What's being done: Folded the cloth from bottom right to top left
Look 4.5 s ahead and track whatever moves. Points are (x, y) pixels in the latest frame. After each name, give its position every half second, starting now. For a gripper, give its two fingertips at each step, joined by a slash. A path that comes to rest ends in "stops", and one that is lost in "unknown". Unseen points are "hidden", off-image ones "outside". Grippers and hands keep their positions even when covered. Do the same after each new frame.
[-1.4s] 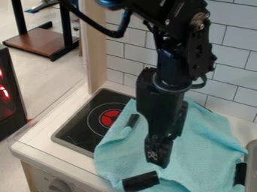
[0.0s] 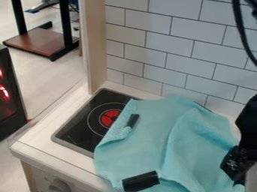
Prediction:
light blue cloth with black tape: (171, 148) (171, 148) (171, 148) (171, 148) (162, 148) (152, 149) (142, 150) (133, 150) (129, 148) (129, 148)
black robot gripper: (232, 180)/(243, 154) (235, 184)/(244, 158) (234, 189)/(243, 162) (237, 186)/(242, 172) (216, 171)/(218, 163) (187, 154)/(190, 148) (159, 137)/(161, 133) (133, 136)/(135, 133) (118, 151)/(121, 148) (113, 152)/(124, 140)

